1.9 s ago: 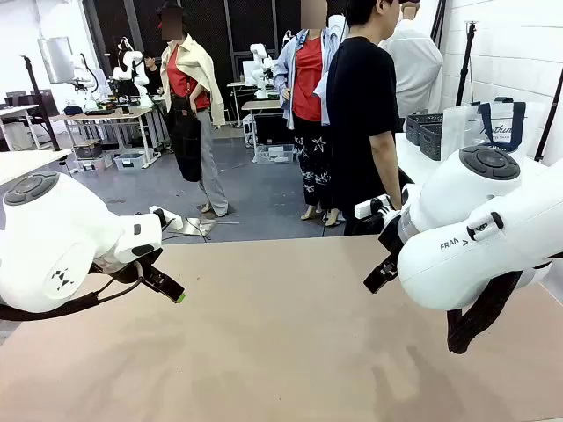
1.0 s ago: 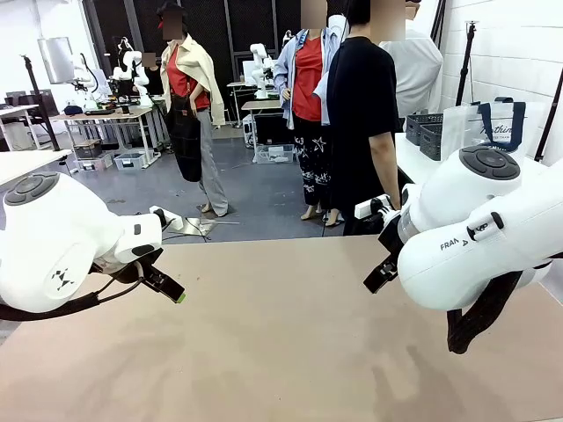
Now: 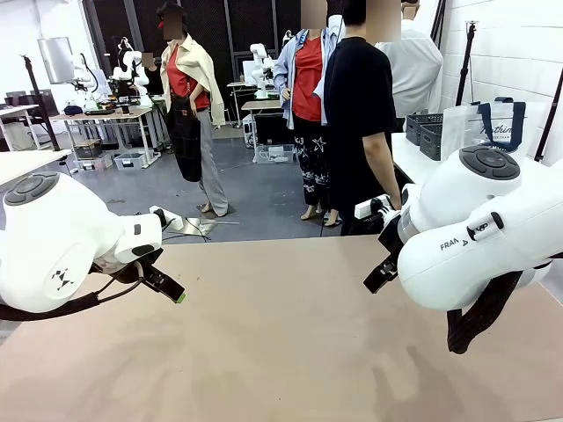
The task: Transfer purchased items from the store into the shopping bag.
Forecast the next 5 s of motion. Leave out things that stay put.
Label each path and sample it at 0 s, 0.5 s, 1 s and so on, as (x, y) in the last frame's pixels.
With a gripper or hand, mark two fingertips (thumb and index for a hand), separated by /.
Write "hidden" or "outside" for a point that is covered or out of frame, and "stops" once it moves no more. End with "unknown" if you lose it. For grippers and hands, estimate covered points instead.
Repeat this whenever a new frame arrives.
translucent shopping bag with navy handles: (492, 142) (492, 142) (490, 143) (471, 138) (448, 134) (410, 155) (361, 189) (312, 223) (296, 239) (289, 249) (284, 255)
hand on the left: (412, 222)/(411, 235) (435, 156)/(441, 160) (442, 148)/(448, 154) (428, 140)/(437, 147) (407, 136)/(416, 142) (375, 152)/(382, 159) (334, 178)/(336, 190) (292, 204)/(291, 221) (278, 213)/(275, 229) (271, 217)/(266, 232) (275, 208)/(272, 223)
hand on the right: outside outside outside outside outside outside outside (329, 232)/(341, 264) (335, 223)/(345, 250) (342, 212)/(349, 232) (358, 200)/(365, 212)

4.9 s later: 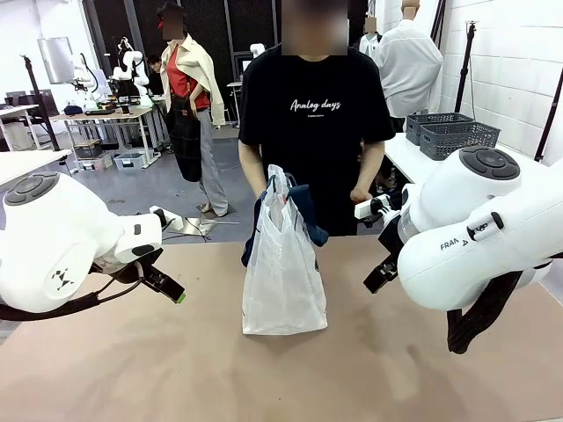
hand on the left: (274, 209)/(270, 224) (281, 204)/(279, 220) (301, 242)/(296, 255) (337, 244)/(332, 256) (378, 226)/(373, 237) (409, 179)/(404, 188) (443, 137)/(439, 145) (447, 137)/(447, 145) (451, 137)/(456, 146) (453, 135)/(460, 144) (447, 140)/(456, 149)
hand on the right: (354, 197)/(361, 209) (375, 211)/(380, 224) outside outside outside outside outside outside (424, 141)/(429, 148) (425, 128)/(432, 135) (427, 126)/(434, 132)
robot's left gripper: (181, 300)/(153, 283) (197, 294)/(170, 281) (196, 260)/(172, 252) (208, 223)/(189, 217) (210, 223)/(190, 216) (218, 181)/(197, 171) (239, 168)/(212, 162) (261, 170)/(232, 166) (257, 185)/(223, 180) (266, 194)/(229, 192) (271, 192)/(234, 192)
robot's right gripper: (399, 267)/(370, 288) (387, 271)/(358, 289) (378, 241)/(350, 253) (366, 202)/(340, 210) (365, 200)/(338, 209) (358, 172)/(328, 181) (339, 158)/(305, 165) (329, 167)/(293, 174) (323, 179)/(286, 184) (322, 190)/(284, 194) (325, 196)/(287, 198)

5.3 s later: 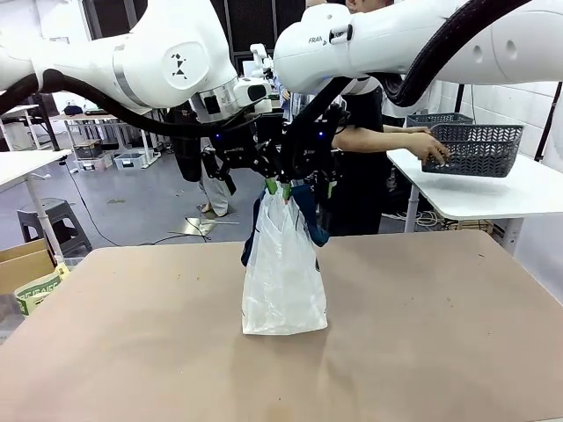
translucent shopping bag with navy handles: (284, 255) (284, 255) (284, 255) (282, 254) (277, 252) (274, 250) (276, 247) (280, 249) (284, 255) stops
dark gray plastic basket: (472, 150) (452, 183) (432, 216) (424, 241) (435, 256) (445, 269) (450, 273) stops
brown spiral notebook: hidden hidden hidden (417, 242) (427, 258) (436, 271) (441, 276) (439, 245) (428, 162) (350, 157) hidden
white marker with blue cap: hidden hidden hidden hidden (391, 254) (399, 266) (402, 269) stops
small red and black tool: hidden hidden hidden hidden (408, 296) (417, 313) (422, 318) stops
hand on the left: (441, 145)/(450, 156) (413, 165)/(419, 182) (386, 185)/(387, 208) (373, 201)/(371, 228) (380, 212)/(376, 238) (385, 223)/(381, 246) (389, 229)/(385, 250) (392, 212)/(393, 238) (397, 167)/(411, 206) (343, 160)/(351, 175) (331, 162)/(338, 172)
hand on the right: (428, 129)/(435, 136) (416, 151)/(424, 161) (403, 173)/(413, 186) (400, 189)/(410, 205) (408, 199)/(417, 215) (421, 189)/(434, 201) (425, 202)/(446, 210) (414, 225)/(436, 238) (435, 141)/(444, 155) (425, 234)/(438, 244) (426, 250)/(439, 264)
robot's left gripper: (273, 194)/(235, 194) (279, 200)/(241, 201) (274, 203)/(246, 203) (259, 208)/(249, 208) (232, 212)/(232, 212) (215, 217)/(215, 217) (209, 214)/(209, 214) (219, 212)/(219, 212) (216, 218)/(215, 218) stops
robot's right gripper: (326, 197)/(287, 198) (324, 199)/(286, 199) (317, 202)/(290, 202) (306, 204)/(299, 204) (315, 203)/(314, 203) (320, 199)/(320, 199) (334, 196)/(333, 196) (341, 204)/(341, 204) (350, 206)/(349, 206) stops

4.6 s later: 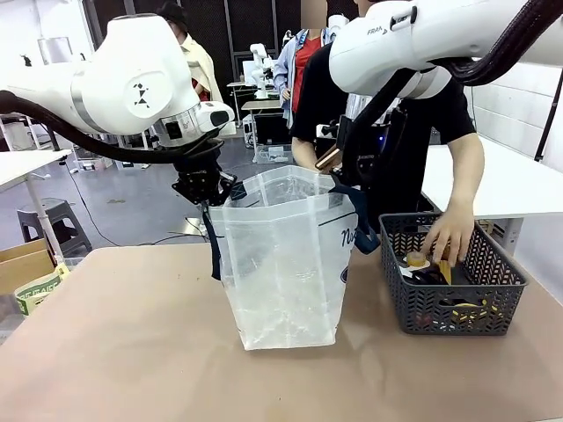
brown spiral notebook: (334, 156) hidden hidden hidden hidden hidden (272, 143) (284, 175) (285, 247) (294, 312) (294, 312)
bundled black cable: (435, 286) (440, 274) (446, 263) (452, 251) hidden hidden hidden hidden hidden (314, 143) (287, 195)
hand on the left: (333, 158)/(340, 169) (331, 162)/(337, 172) (330, 166)/(335, 176) (328, 171)/(333, 179) (307, 150)/(303, 161) (286, 130)/(274, 142) (266, 110)/(245, 124) (274, 146)/(260, 161) (273, 193)/(256, 205) (262, 146)/(247, 158) (256, 132)/(247, 148)
hand on the right: (423, 252)/(436, 262) (427, 249)/(439, 264) (431, 246)/(442, 266) (435, 244)/(445, 268) (416, 220)/(421, 239) (397, 197)/(398, 211) (378, 173)/(374, 182) (373, 176)/(368, 186) (360, 167)/(354, 177) (311, 143)/(309, 154) (272, 171)/(285, 190)

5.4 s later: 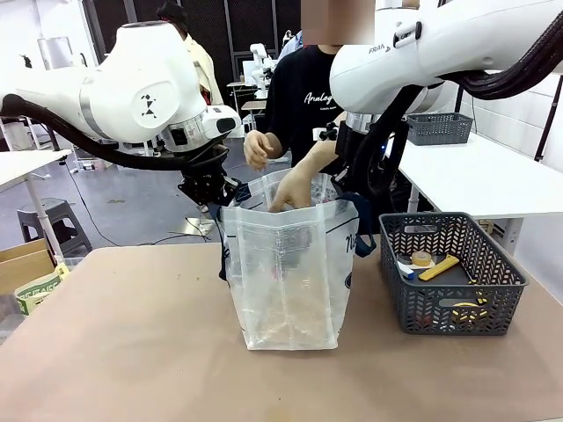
bundled black cable: (289, 251) (287, 316) stops
small roll of tape: (421, 259) (421, 259) (422, 260) (424, 267) (432, 282) (428, 284) (430, 281) (430, 280) (429, 268) (413, 200) (298, 138)
yellow utility knife: (438, 268) (438, 268) (438, 268) (438, 268) hidden (449, 272) (457, 275) (464, 277) (470, 261) (486, 200) hidden
yellow utility knife with black end: (478, 293) (478, 293) (478, 293) (478, 293) (478, 293) (476, 292) (468, 288) (460, 284) (458, 264) (472, 200) hidden
white marker with blue cap: (404, 270) (404, 270) (404, 270) (406, 271) hidden hidden hidden hidden hidden (427, 202) hidden
hand on the left: (271, 150)/(266, 163) (292, 149)/(289, 162) (367, 186)/(369, 198) (419, 265)/(416, 280) (419, 276)/(413, 287) (418, 272)/(409, 284) (426, 271)/(416, 284) (431, 272)/(421, 285) (426, 265)/(418, 277) (403, 197)/(395, 212) (293, 135)/(289, 149)
hand on the right: (271, 212)/(283, 237) (295, 174)/(306, 186) (425, 233)/(440, 247) (429, 266)/(441, 278) (444, 270)/(460, 286) (444, 263)/(465, 282) (444, 268)/(461, 282) (444, 271)/(458, 282) (445, 250)/(459, 262) (438, 180)/(445, 192) (341, 153)/(339, 167)

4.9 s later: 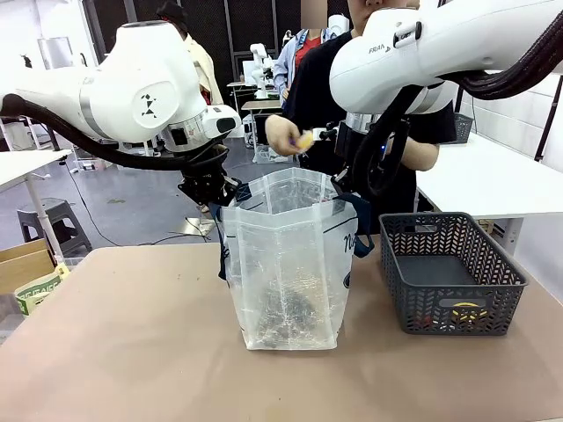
small roll of tape: (304, 141) (279, 140) (281, 171) hidden hidden hidden hidden hidden hidden hidden hidden
yellow utility knife: hidden (296, 184) (304, 272) (306, 293) (307, 301) stops
yellow tape measure: (468, 312) (468, 312) (468, 312) (468, 312) (468, 312) hidden hidden hidden (484, 139) (434, 159) hidden
white marker with black cap: hidden hidden hidden hidden hidden hidden hidden hidden (466, 244) hidden (309, 89)
small red and black tool: (424, 320) (424, 320) (424, 320) (424, 320) (424, 320) hidden hidden hidden hidden hidden (307, 127)
hand on the left: (299, 138)/(296, 151) (274, 132)/(265, 148) (281, 153)/(267, 170) (293, 142)/(285, 162) (367, 150)/(368, 167) (422, 192)/(424, 205) (436, 247)/(434, 261) (443, 286)/(439, 299) (458, 262)/(449, 272) (355, 148)/(356, 159) (302, 111)/(299, 126)
hand on the right: (359, 155)/(355, 167) (286, 158)/(293, 175) (296, 191)/(305, 205) (360, 171)/(367, 185) (405, 208)/(412, 224) (424, 251)/(434, 268) (436, 271)/(447, 288) (442, 277)/(457, 292) (469, 140)/(493, 142) (422, 158)/(438, 170) (361, 148)/(359, 161)

